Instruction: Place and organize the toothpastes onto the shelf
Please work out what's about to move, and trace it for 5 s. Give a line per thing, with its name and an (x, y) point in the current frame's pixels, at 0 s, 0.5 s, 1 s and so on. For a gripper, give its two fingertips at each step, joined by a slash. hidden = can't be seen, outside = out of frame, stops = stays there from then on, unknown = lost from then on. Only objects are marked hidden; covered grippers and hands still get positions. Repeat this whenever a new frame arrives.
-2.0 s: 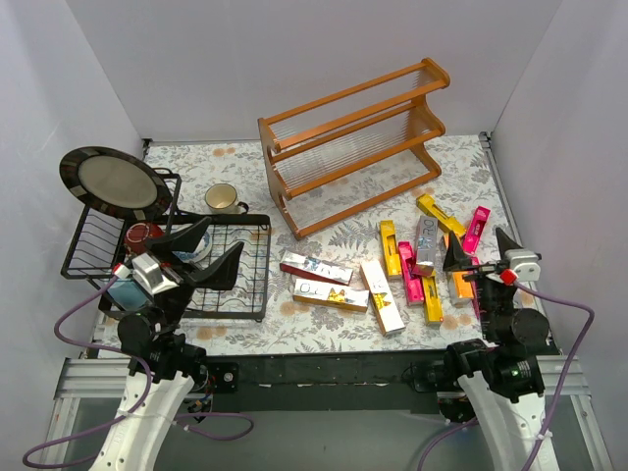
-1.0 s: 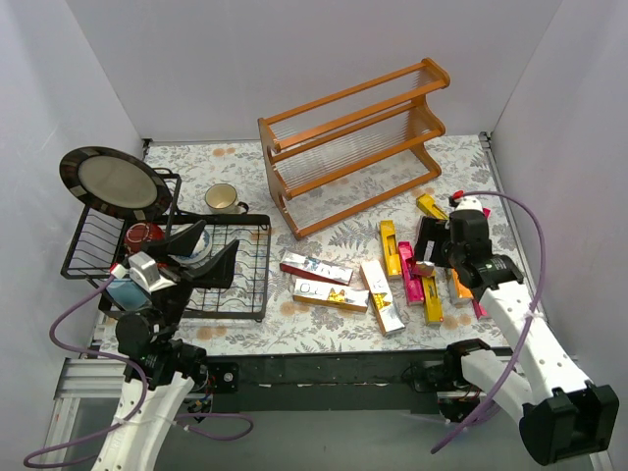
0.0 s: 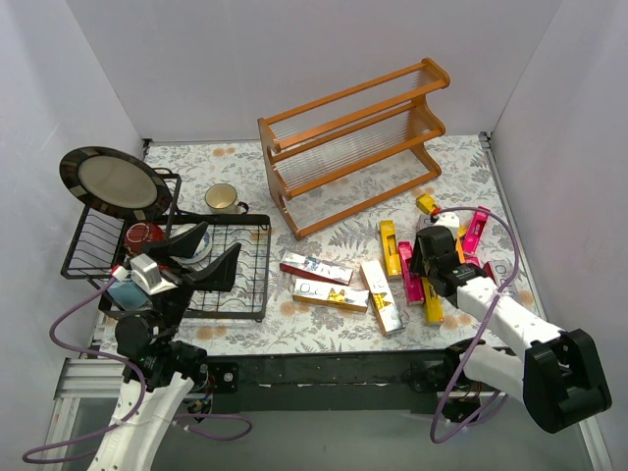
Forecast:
silver and red toothpaste box: (425, 245) (400, 228) (351, 211) (313, 200) (296, 201) stops
robot's right gripper: (417, 259)/(433, 262) (398, 246)/(415, 245) (355, 232)/(369, 226) (311, 218)/(324, 211) (299, 220)/(312, 213) (299, 224)/(312, 217) (297, 225)/(311, 218) (295, 223)/(309, 215) (292, 225)/(309, 215) (289, 227)/(310, 215) (288, 231)/(311, 216)

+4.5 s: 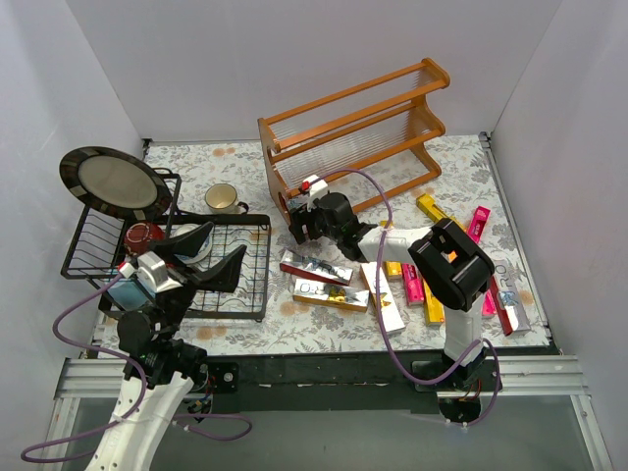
robot's left gripper: (212, 222)/(244, 243) (214, 222)/(246, 243) (218, 220)/(250, 241) (245, 210)/(274, 230) (298, 224)/(321, 249) (322, 246)/(333, 279) (326, 245)/(332, 278) (327, 254)/(332, 286) (327, 256)/(332, 288) (331, 260)/(336, 282) (332, 244)/(341, 257)
robot's right gripper: (289, 227)/(310, 215) (288, 231)/(311, 216) (303, 228)/(329, 213) (339, 258)/(366, 244) (361, 271)/(389, 258) (374, 271)/(402, 259) (377, 272)/(406, 261) (377, 274)/(406, 263) stops

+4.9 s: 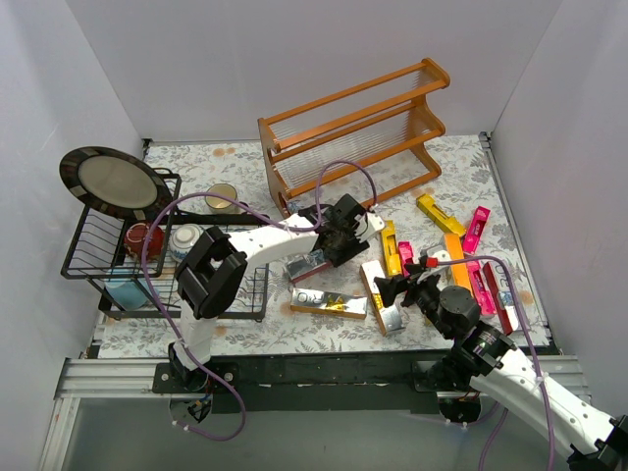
silver and red toothpaste box: (320, 259) (338, 245) (343, 246) (346, 248) (346, 248) (346, 248) (346, 248) (346, 247) (344, 239) (346, 227) (336, 210)
robot's left gripper: (332, 246)/(340, 260) (342, 226)/(356, 233) (336, 229)/(352, 227) (334, 228)/(349, 224) (333, 229)/(348, 224) (333, 227)/(348, 221) (335, 226)/(350, 221) (332, 225)/(348, 219) (297, 201)/(332, 189) (246, 181)/(285, 188) (246, 194)/(286, 210)
robot's right gripper: (375, 277)/(403, 265) (366, 284)/(392, 270) (349, 293)/(376, 274) (335, 285)/(367, 268) (339, 274)/(371, 260) (335, 275)/(365, 261) (340, 263)/(365, 253) (341, 261)/(359, 253) (342, 266)/(358, 256) (352, 252)/(367, 243) (334, 225)/(348, 218)

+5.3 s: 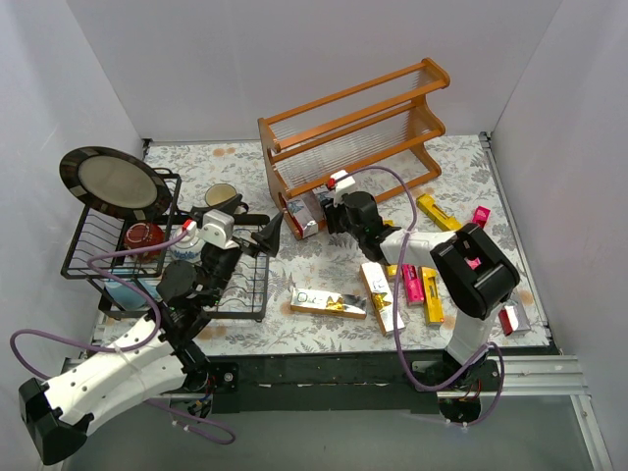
robot's right gripper: (325, 213)/(339, 206) (320, 214)/(333, 207) (316, 211)/(330, 203) (313, 210)/(332, 200) (322, 194)/(339, 191) (322, 202)/(334, 202) (313, 202)/(322, 201) (311, 204)/(324, 202) (328, 196)/(349, 193) (421, 205)/(454, 211) (499, 241)/(527, 265)

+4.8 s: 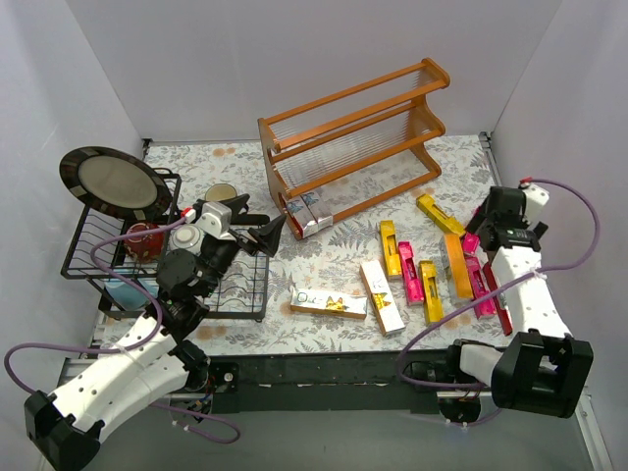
silver and red toothpaste box: (506, 297) (506, 297) (506, 297) (506, 297) (479, 266) (471, 259) (470, 258) (458, 253) stops
pink toothpaste box: (410, 273) (410, 273) (410, 273) (410, 273) (410, 273) (410, 273) (410, 273) (402, 272) (397, 272) stops
yellow toothpaste box: (431, 292) (431, 292) (431, 292) (431, 292) (431, 292) (431, 292) (431, 292) (421, 292) (416, 291) stops
orange toothpaste box: (456, 268) (456, 268) (456, 268) (456, 268) (453, 268) (448, 269) (447, 270) (434, 268) (429, 268) stops
pink toothpaste box: (479, 287) (479, 287) (479, 287) (479, 287) (477, 287) (473, 287) (470, 287) (453, 285) (446, 285) stops
pink toothpaste box: (475, 231) (475, 231) (475, 231) (475, 231) (473, 222) (470, 220) stops
yellow toothpaste box: (441, 216) (441, 216) (441, 216) (441, 216) (429, 205) stops
robot's left gripper: (249, 195)/(285, 213) (248, 195)/(283, 214) (253, 197)/(288, 217) (258, 199)/(292, 220) (262, 201)/(295, 223) stops
robot's right gripper: (484, 229)/(515, 249) (502, 259)/(522, 288) (499, 264)/(518, 293) (498, 262)/(516, 289) (465, 233)/(485, 256) (470, 239)/(496, 260) (471, 253)/(496, 275) (449, 249)/(473, 264) (453, 261)/(477, 275) (452, 263)/(474, 276) (447, 270)/(470, 281)

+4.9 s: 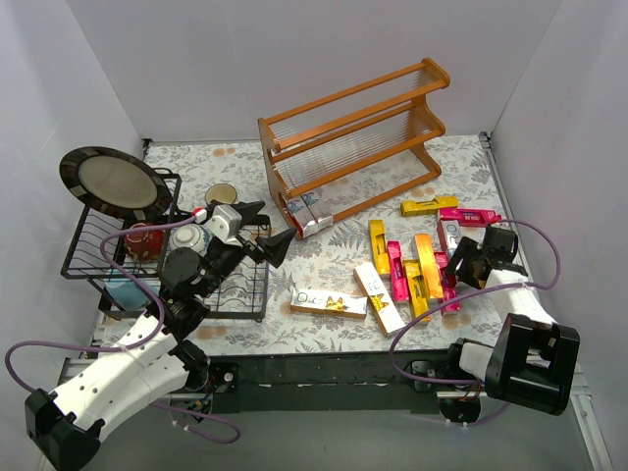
silver and red toothpaste box: (454, 253) (458, 253) (467, 254) (465, 259) (465, 260) (459, 247) (405, 215) (368, 202) (339, 184) (327, 191) (326, 192)
robot's right gripper: (448, 270)/(471, 281) (449, 269)/(466, 275) (457, 269)/(474, 276) (449, 276)/(469, 286) (455, 278)/(473, 287) (450, 262)/(466, 269) (402, 234)/(418, 235) (368, 221)/(382, 220) (341, 199)/(355, 196) (330, 204)/(343, 200) (328, 206)/(343, 200)

